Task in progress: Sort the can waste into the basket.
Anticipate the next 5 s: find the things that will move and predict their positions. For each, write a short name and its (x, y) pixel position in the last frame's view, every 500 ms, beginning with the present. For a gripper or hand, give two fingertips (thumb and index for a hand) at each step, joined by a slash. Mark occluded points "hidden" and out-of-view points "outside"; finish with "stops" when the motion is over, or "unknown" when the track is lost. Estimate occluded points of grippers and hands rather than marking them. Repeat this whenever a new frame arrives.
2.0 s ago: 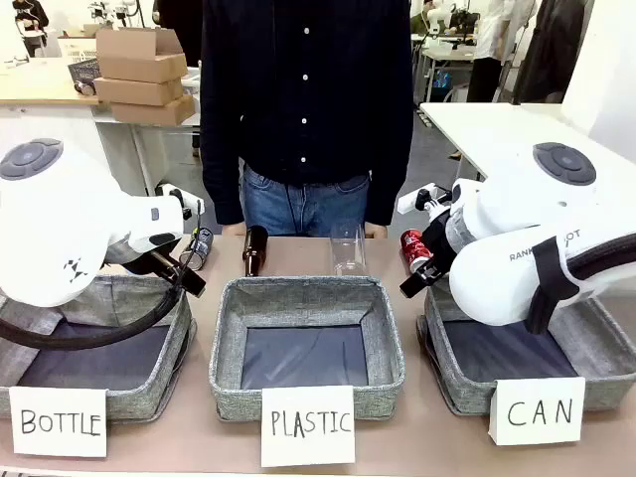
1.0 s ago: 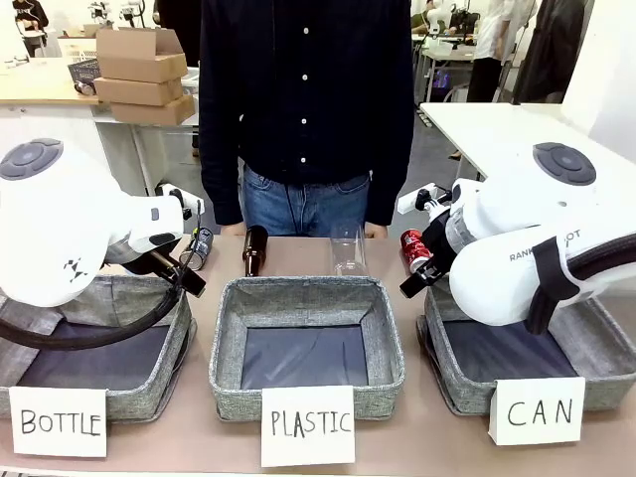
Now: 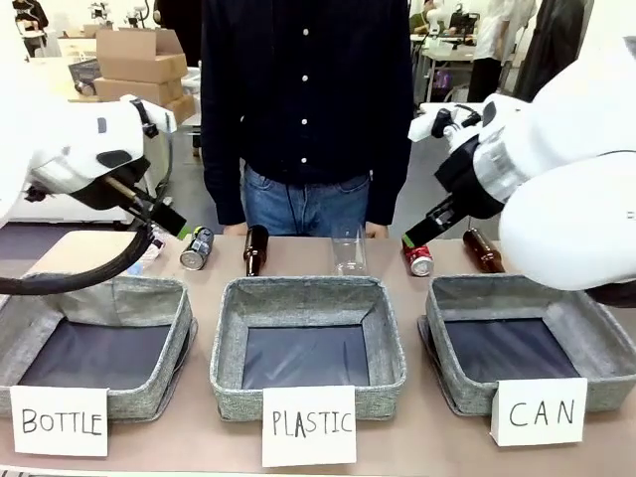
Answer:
large clear plastic bottle: (348, 253) (348, 253) (348, 253) (349, 253) (316, 122) hidden (273, 253) (296, 355) (308, 348) stops
hand on the left: (244, 241)/(238, 254) (243, 241)/(237, 254) (243, 241)/(237, 254) (240, 239)/(234, 253) (237, 239)/(231, 253) (237, 240)/(231, 253) (236, 239)/(230, 253) (230, 234)/(224, 247) (227, 237)/(221, 250) outside outside
hand on the right: (369, 240)/(375, 253) (367, 240)/(373, 253) (358, 203)/(368, 222) (339, 218)/(363, 233) (326, 104)/(309, 128) outside (293, 230)/(332, 272) (302, 334)/(338, 355) (331, 203)/(334, 215) (355, 236)/(361, 244) (343, 236)/(350, 246)
robot's left gripper: (180, 233)/(141, 210) (139, 200)/(132, 202) (74, 155)/(93, 195) (66, 152)/(86, 194) (64, 156)/(83, 196) (80, 134)/(52, 147) (108, 206)/(64, 194) (119, 196)/(73, 188) (198, 235)/(156, 233) (212, 250)/(174, 249) (211, 263)/(175, 261)
robot's right gripper: (443, 212)/(407, 238) (431, 202)/(414, 205) (527, 148)/(541, 100) (529, 145)/(549, 94) (530, 151)/(549, 100) stops

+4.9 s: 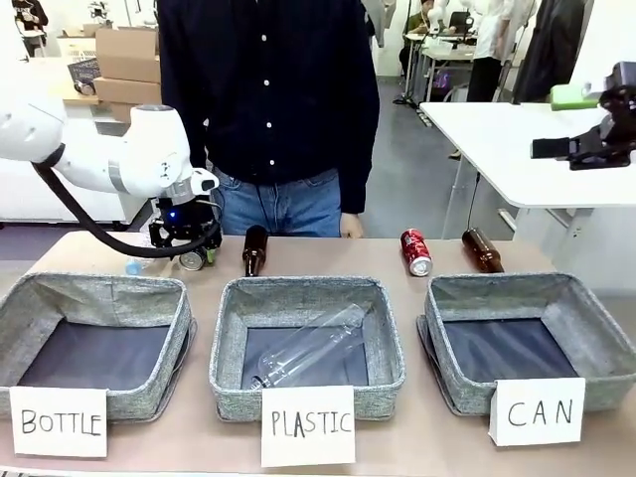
black and yellow can: (196, 248) (195, 248) (197, 248) (196, 243) (190, 228) (169, 211) (126, 239) (100, 251) (125, 245) (223, 245) (471, 250)
brown glass bottle: (483, 252) (483, 252) (483, 252) (483, 252) (462, 207) (406, 104) (342, 40) (303, 2) stops
hand on the right: (343, 236)/(350, 246) (345, 236)/(351, 245) (360, 225)/(364, 232) (428, 245)/(450, 245) (459, 204)/(477, 216) (426, 89)/(414, 126) (353, 41)/(355, 48) (309, 14)/(319, 1) stops
robot's left gripper: (211, 261)/(174, 259) (211, 266)/(179, 264) (207, 265)/(192, 264) (204, 264)/(200, 263) (204, 258)/(199, 257) (158, 248)/(153, 246) (78, 283)/(76, 276) (87, 296)/(86, 289) (40, 242)/(41, 233) (240, 296)/(245, 285) (472, 283)/(470, 274)
robot's right gripper: (530, 150)/(549, 99) (530, 150)/(549, 99) (530, 150)/(549, 99) (530, 150)/(549, 99) (530, 150)/(549, 99) (530, 150)/(549, 99) (531, 149)/(549, 99) (531, 150)/(549, 99) (531, 150)/(549, 99) outside outside

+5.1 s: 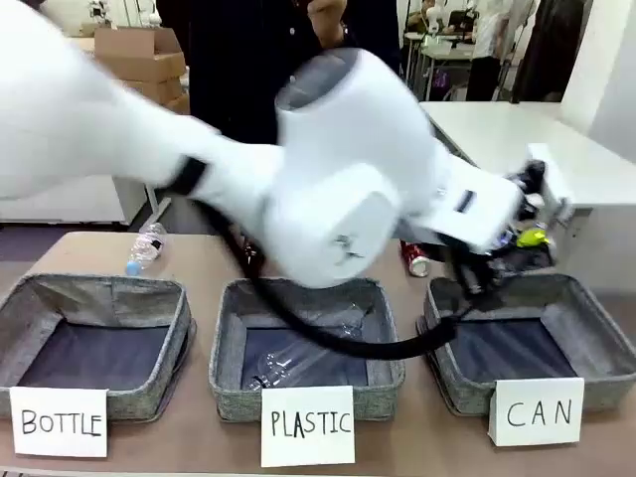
black and yellow can: (521, 251) (551, 277) (544, 307) (499, 353) (493, 360) stops
brown glass bottle: (303, 2) (304, 2) (305, 2) (304, 2) (304, 1) (305, 1) (304, 1) (302, 1) (303, 2) (241, 87) (169, 201)
hand on the left: (240, 241)/(234, 255) (240, 241)/(234, 255) (240, 241)/(234, 255) (240, 241)/(234, 255) (240, 241)/(234, 255) (240, 241)/(234, 255) (240, 240)/(234, 254) (265, 193)/(258, 207) (277, 36)/(271, 39) (237, 78)/(219, 90) (184, 171)/(154, 192)
hand on the right: (308, 9)/(319, 0) (310, 12)/(320, 1) (311, 11)/(320, 0) (309, 10)/(319, 0) (309, 8)/(319, 0) (310, 8)/(320, 0) (308, 5)/(318, 0) (306, 3)/(317, 0) (310, 5)/(320, 0) (336, 136)/(344, 138) (355, 234)/(361, 241)
robot's left gripper: (496, 283)/(493, 274) (531, 320)/(529, 312) (537, 326)/(523, 279) (537, 324)/(520, 281) (510, 328)/(496, 279) (408, 307)/(388, 266) (255, 262)/(240, 237) (34, 212)/(56, 235) outside/(21, 221) stops
robot's right gripper: outside outside outside outside outside outside (541, 169)/(556, 124) (501, 202)/(508, 163) (500, 202)/(505, 164) (500, 201)/(504, 164) (489, 187)/(464, 176)

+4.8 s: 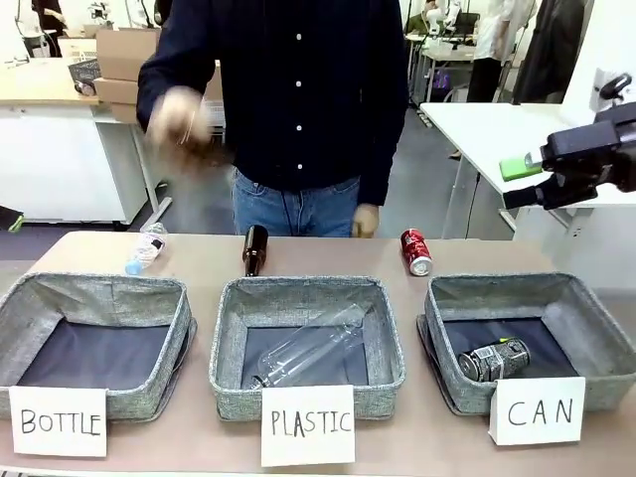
red can: (415, 252) (415, 252) (415, 252) (415, 252) (418, 252) (419, 253) (424, 257) (425, 257) (428, 251) (432, 242) (449, 239)
brown glass bottle: (195, 151) (131, 277) (93, 353) stops
small plastic bottle with blue cap: (146, 248) (146, 248) (146, 248) (146, 248) (146, 248) (146, 248) (218, 163) hidden hidden hidden (246, 355)
hand on the left: (206, 136)/(179, 157) (150, 224)/(117, 244) (179, 255)/(156, 270) (228, 237)/(220, 249) (229, 232)/(222, 241) (182, 239)/(154, 242) (239, 168)/(207, 191) outside outside outside (263, 265)/(250, 287)
hand on the right: (355, 234)/(362, 241) (354, 234)/(361, 241) (346, 235)/(353, 243) (337, 235)/(344, 245) (338, 235)/(345, 245) (344, 236)/(351, 247) (351, 237)/(358, 248) stops
robot's right gripper: (502, 201)/(495, 173) (480, 184)/(444, 194) (480, 189)/(444, 200) (448, 215)/(414, 218) (444, 247)/(411, 249) (439, 260)/(405, 261) (437, 264)/(404, 265) (433, 265)/(409, 266) (429, 265)/(414, 265) (429, 265)/(416, 266) (440, 240)/(427, 243)

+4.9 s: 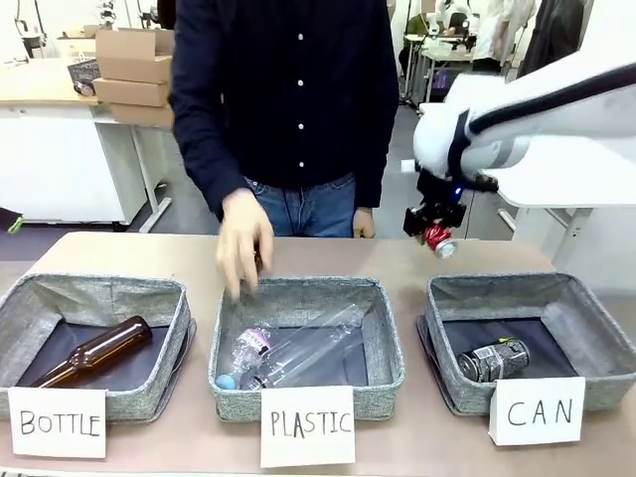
black and yellow can: (494, 360) (494, 360) (494, 360) (485, 354) stops
red can: (435, 236) (505, 254) (558, 268) (552, 338) (545, 362) (540, 369) stops
brown glass bottle: (254, 251) (254, 251) (254, 251) (254, 251) (259, 251) (271, 203) (297, 12) hidden hidden (132, 353) (135, 353)
hand on the left: (266, 268)/(252, 291) (251, 252)/(241, 269) (236, 239)/(229, 252) (234, 238)/(227, 251) (256, 240)/(238, 253) (286, 197)/(257, 206) (315, 12)/(287, 3) outside outside (153, 359)/(103, 356) (196, 246)/(179, 254)
hand on the right: (356, 236)/(363, 244) (346, 236)/(353, 244) (338, 236)/(345, 244) (341, 236)/(348, 245) (350, 237)/(357, 247) (357, 237)/(363, 248) (352, 238)/(359, 249) (351, 239)/(358, 249) (352, 237)/(359, 244) (353, 234)/(360, 239) (349, 235)/(356, 243)
robot's right gripper: (432, 245)/(419, 247) (517, 257)/(509, 264) (541, 279)/(537, 290) (540, 274)/(534, 290) (537, 262)/(528, 281) (471, 218)/(467, 205) (467, 162)/(487, 115) (463, 173)/(477, 132) stops

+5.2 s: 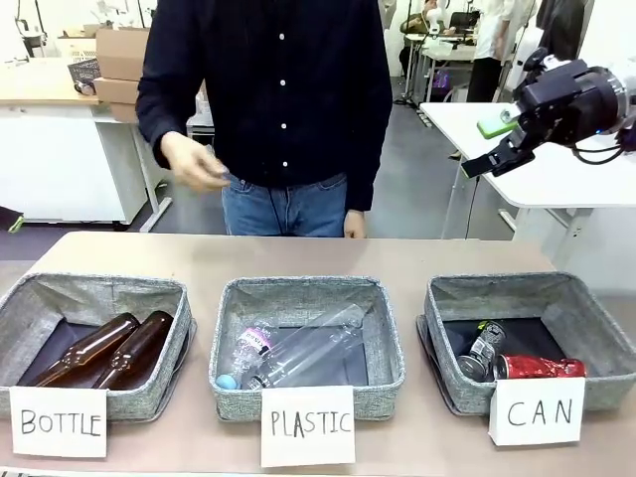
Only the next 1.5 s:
hand on the left: (225, 171)/(227, 184) (226, 240)/(219, 252) (221, 244)/(214, 256) (218, 243)/(211, 255)

